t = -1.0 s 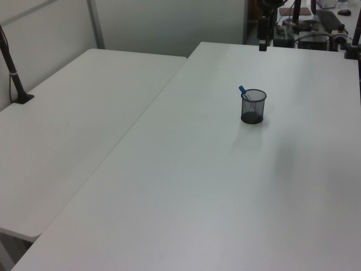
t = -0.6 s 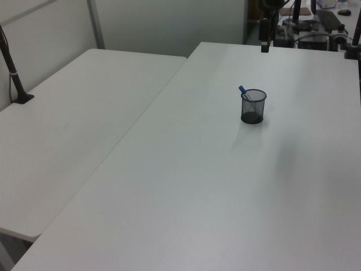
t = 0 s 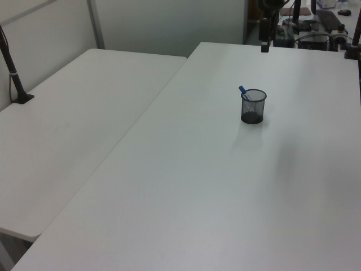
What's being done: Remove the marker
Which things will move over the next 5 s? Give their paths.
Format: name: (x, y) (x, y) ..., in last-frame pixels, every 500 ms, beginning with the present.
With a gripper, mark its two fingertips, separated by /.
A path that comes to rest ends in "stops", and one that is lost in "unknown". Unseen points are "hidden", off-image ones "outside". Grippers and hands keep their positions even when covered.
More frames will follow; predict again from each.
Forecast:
blue and white marker: (250, 101) (250, 101) (250, 101) (250, 101) (250, 101) (250, 100) (250, 96) (254, 71) (259, 89) (251, 122) (241, 136)
gripper: (271, 41)/(265, 52) (274, 37)/(266, 48) (262, 49)/(255, 60) (249, 75)/(244, 87) (244, 87)/(243, 93) (244, 89)/(243, 92) (242, 85)/(241, 87) (247, 57)/(246, 59) (251, 75)/(250, 77) (242, 109)/(241, 112) (238, 109)/(234, 118)

